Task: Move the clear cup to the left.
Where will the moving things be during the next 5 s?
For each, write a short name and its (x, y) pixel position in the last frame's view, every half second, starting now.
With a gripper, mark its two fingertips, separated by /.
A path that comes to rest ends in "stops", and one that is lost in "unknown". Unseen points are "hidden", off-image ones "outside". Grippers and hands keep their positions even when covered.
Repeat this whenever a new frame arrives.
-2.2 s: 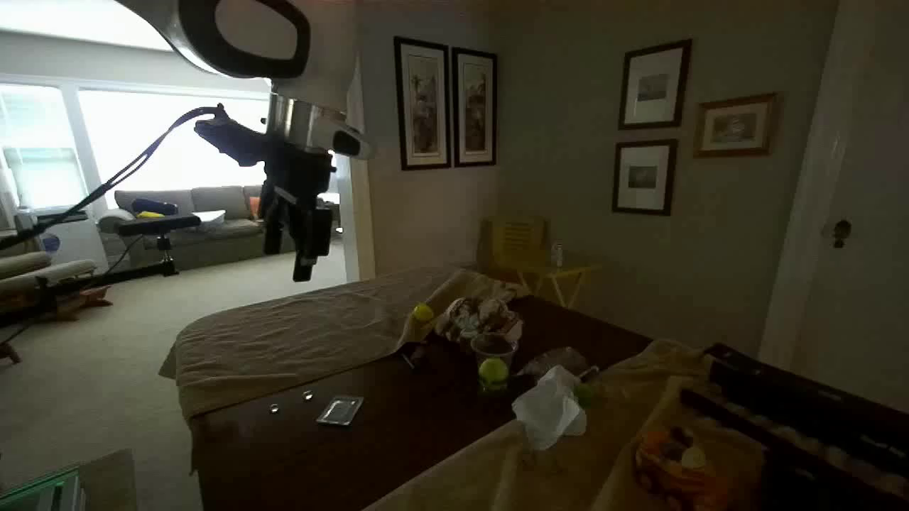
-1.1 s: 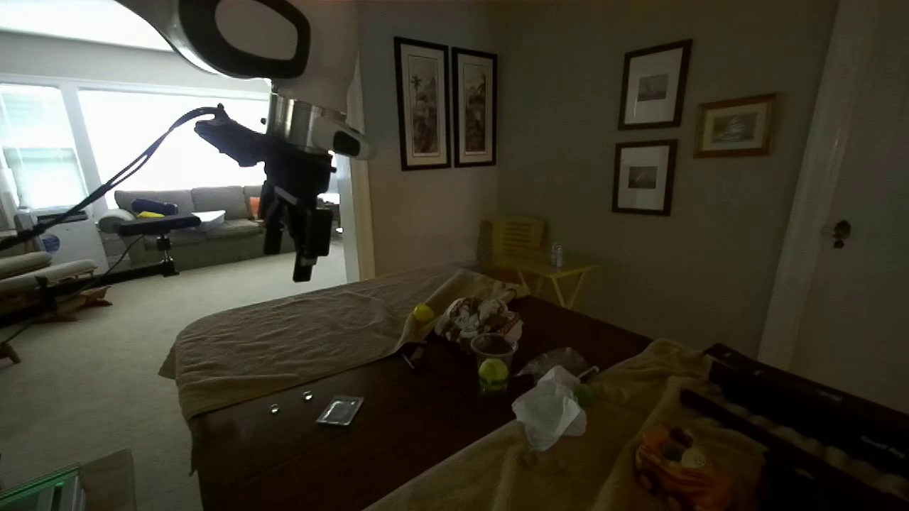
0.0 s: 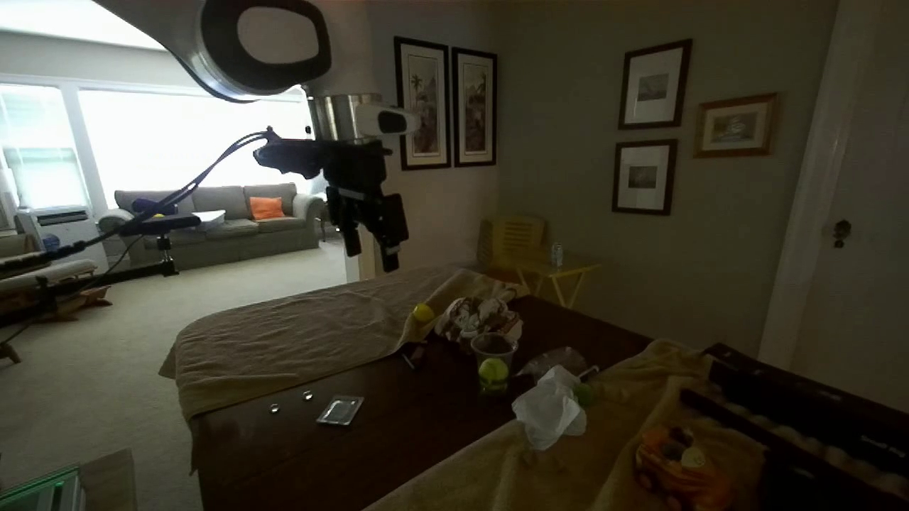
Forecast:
gripper: (392, 270)/(358, 256) (397, 277)/(363, 262) (397, 277)/(363, 262) (397, 277)/(363, 263) (455, 309)/(394, 293) (545, 269)/(470, 270) (555, 253)/(501, 257) (544, 277)/(498, 269) (542, 311)/(501, 297) (532, 350)/(495, 328) (531, 377)/(502, 355)

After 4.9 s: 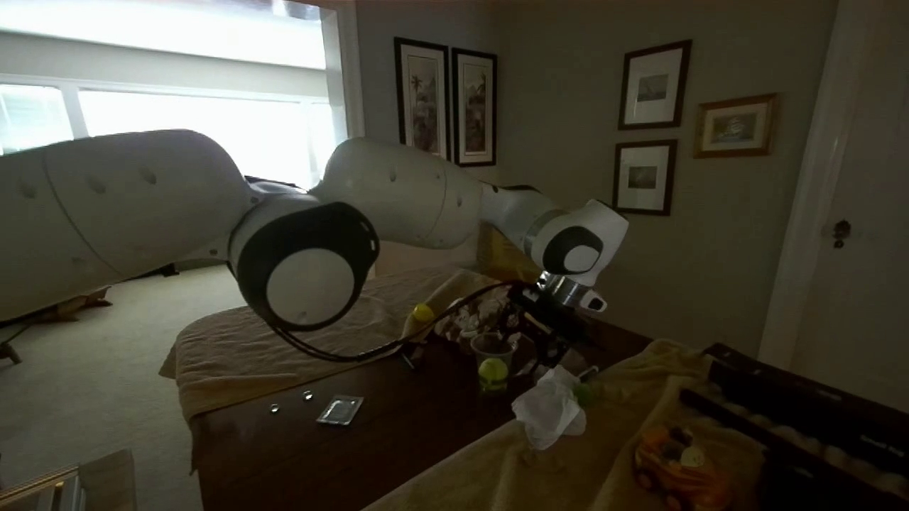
clear plastic cup: (493, 363) (497, 363) (498, 363) (498, 363) (498, 363) (498, 363) (494, 362) (490, 360) (486, 357) (493, 343) (512, 305)
green tennis ball: (493, 372) (497, 372) (497, 372) (497, 372) (497, 372) (497, 372) (493, 369) (489, 367) (486, 363) (494, 350) (515, 312)
gripper: (531, 375)/(500, 352) (528, 353)/(516, 344) (520, 307)/(520, 307) (526, 311)/(511, 302) (530, 337)/(498, 312) (536, 357)/(502, 327) (527, 375)/(495, 344) (514, 379)/(495, 360) (506, 363)/(504, 361) (511, 347)/(509, 345) (537, 302)/(534, 301)

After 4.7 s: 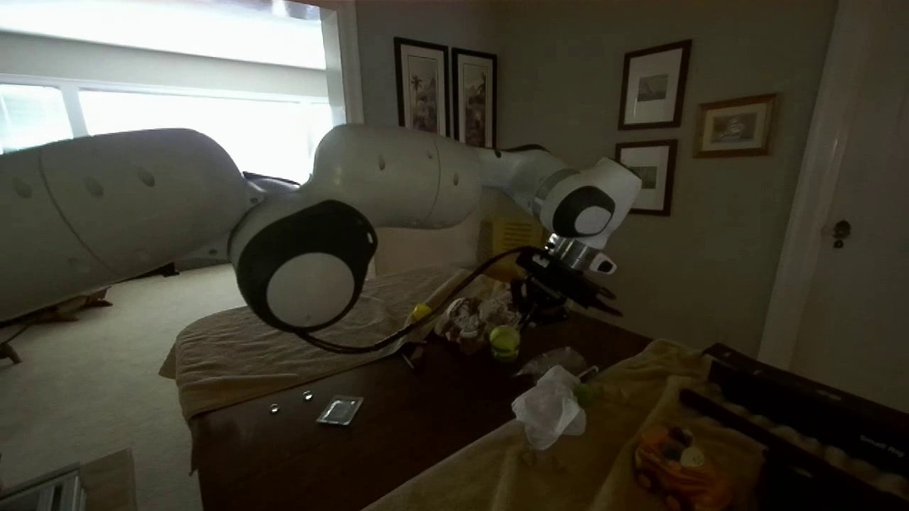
clear plastic cup: (503, 332) (514, 293) (486, 278) (478, 272) (469, 266) (461, 260) (460, 265) (424, 269) (393, 280) (387, 281) (385, 281)
green tennis ball: (504, 339) (518, 300) (489, 285) (480, 279) (472, 272) (464, 266) (463, 271) (427, 275) (395, 285) (388, 285) (387, 285)
gripper: (522, 334)/(519, 333) (536, 291)/(533, 290) (507, 275)/(505, 274) (471, 272)/(469, 271) (473, 262)/(471, 261) (480, 256)/(478, 255) (478, 261)/(476, 260) (445, 265)/(443, 264) (411, 271)/(409, 271) stops

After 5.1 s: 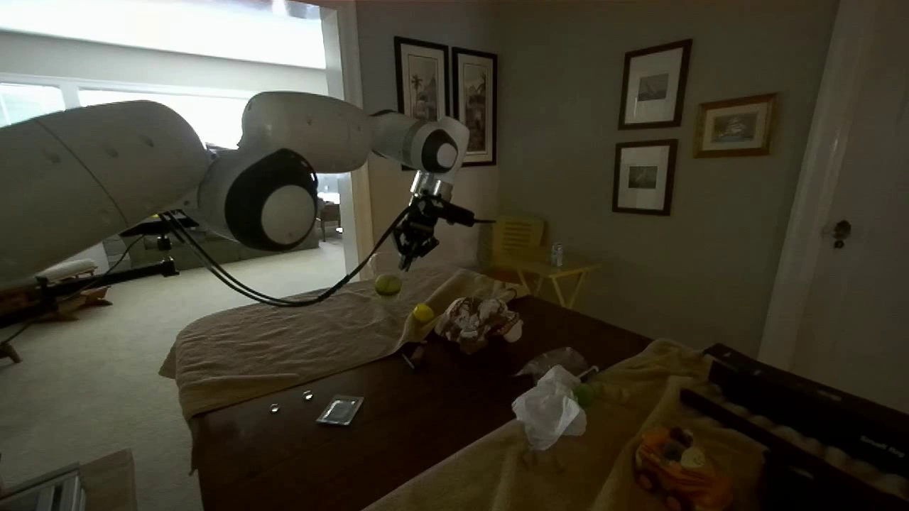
clear plastic cup: (385, 281) (378, 292) (357, 305) (353, 310) (381, 303) (386, 302) (416, 305) (413, 295) (399, 285) (376, 278) (365, 275)
green tennis ball: (386, 285) (379, 296) (358, 311) (354, 317) (384, 310) (389, 309) (420, 312) (417, 301) (404, 289) (379, 282) (367, 279)
gripper: (405, 271)/(403, 271) (398, 284)/(396, 283) (378, 295)/(376, 294) (371, 298)/(369, 298) (396, 289)/(394, 289) (400, 287)/(398, 287) (430, 291)/(428, 292) (432, 284)/(430, 285) (411, 275)/(409, 275) (388, 268)/(386, 268) (378, 267)/(377, 268)

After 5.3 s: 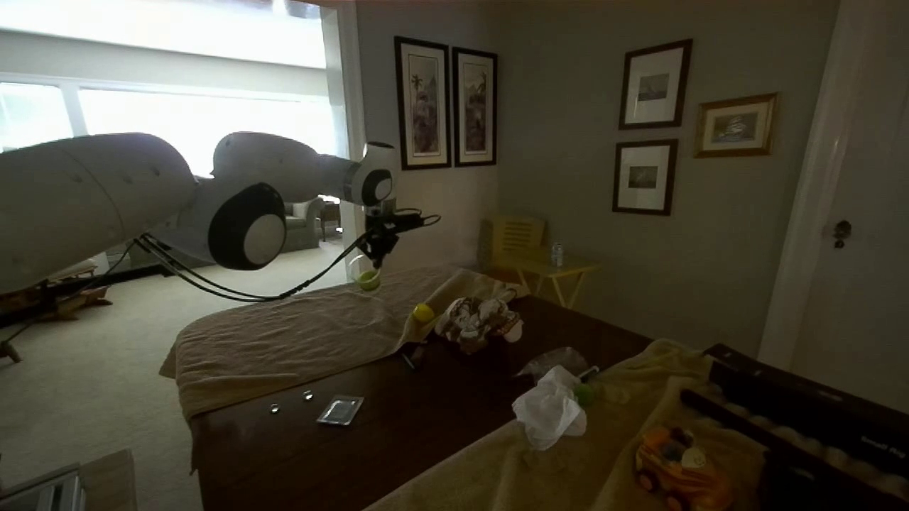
clear plastic cup: (365, 277) (358, 280) (353, 275) (357, 257) (356, 256) (352, 274) (346, 286) (344, 294) (347, 301) (345, 305) (341, 308)
green tennis ball: (368, 281) (361, 285) (356, 279) (360, 261) (357, 261) (353, 279) (348, 291) (346, 299) (349, 307) (348, 311) (343, 314)
gripper: (379, 268)/(378, 268) (372, 274)/(370, 274) (365, 279)/(363, 279) (371, 246)/(369, 246) (369, 256)/(367, 255) (361, 271)/(360, 270) (362, 281)/(360, 281) (355, 290)/(353, 289) (361, 297)/(359, 296) (360, 298)/(358, 298) (353, 305)/(351, 304)

